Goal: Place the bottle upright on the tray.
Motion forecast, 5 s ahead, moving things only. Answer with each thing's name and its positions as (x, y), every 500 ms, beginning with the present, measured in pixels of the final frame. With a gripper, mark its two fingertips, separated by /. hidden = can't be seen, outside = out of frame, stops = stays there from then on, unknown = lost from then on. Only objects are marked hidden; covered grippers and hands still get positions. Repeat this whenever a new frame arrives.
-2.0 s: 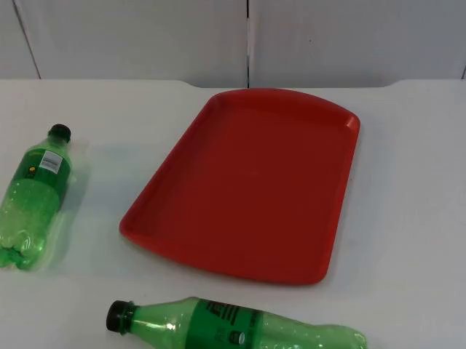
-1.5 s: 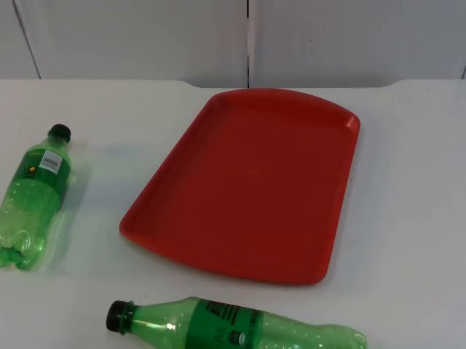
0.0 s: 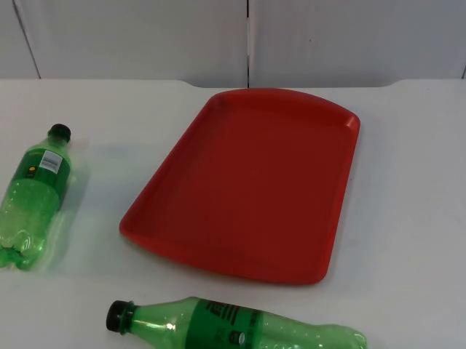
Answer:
green plastic bottle: (35, 199) (35, 199) (35, 199) (35, 199) (35, 199) (35, 199) (35, 199) (35, 199) (33, 197) (35, 196) (37, 124)
robot's left gripper: outside outside outside/(33, 81) outside/(64, 101) outside/(48, 132) (15, 152)/(74, 146) (25, 180)/(83, 172) (28, 185)/(84, 178) (32, 186)/(74, 181) (37, 187)/(70, 183) (34, 96)/(68, 89)

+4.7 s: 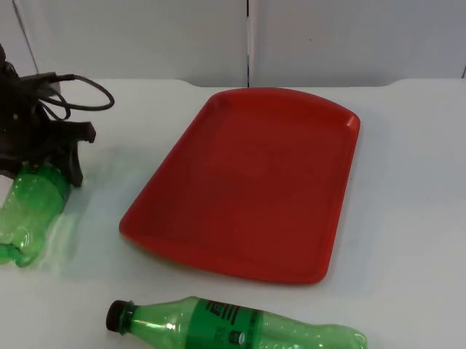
green plastic bottle: (36, 195) (38, 77) (39, 6) hidden hidden (221, 4) (231, 16) (234, 47) (235, 68) (236, 74) (236, 75)
robot's left gripper: (40, 184)/(73, 178) (32, 21)/(67, 14) outside outside outside outside outside (231, 10)/(259, 16) (232, 40)/(259, 46) (233, 41)/(260, 48) (229, 40)/(268, 50)

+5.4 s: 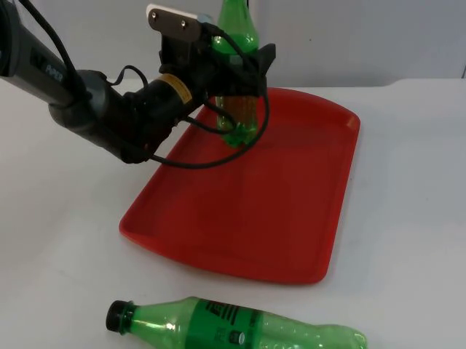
robot's left gripper: (228, 40)/(268, 50) (224, 39)/(271, 51) (226, 43)/(272, 57) (224, 50)/(268, 63) (218, 59)/(260, 75) (185, 64)/(229, 83) (143, 21)/(196, 43) outside outside outside outside

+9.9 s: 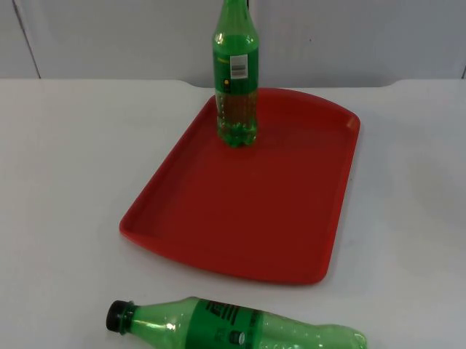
green plastic bottle: (239, 332) (239, 332) (239, 332) (239, 332) (239, 332) (239, 332) (239, 333) (238, 335) (238, 337) (222, 240) (203, 118)
robot's right gripper: outside (443, 163)/outside (335, 205)/(368, 147) (246, 298)/(258, 214) outside/(220, 277) outside/(209, 294) outside/(213, 322) outside/(212, 326) outside/(209, 339) outside/(202, 314) (144, 163)/(169, 132)

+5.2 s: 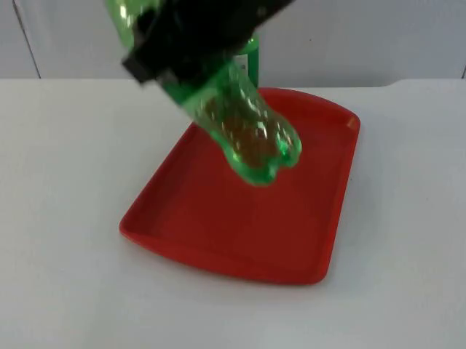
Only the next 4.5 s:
green plastic bottle: (195, 70) (227, 42) (247, 32) (246, 48) (245, 64) (227, 83) (209, 102) (211, 119) (214, 121) (221, 120)
robot's right gripper: (141, 62)/(173, 37) outside outside outside (212, 39)/(241, 21) (172, 82)/(196, 64) (173, 95)/(197, 75) (180, 120)/(202, 97) (185, 115)/(208, 94) (195, 143)/(240, 109)

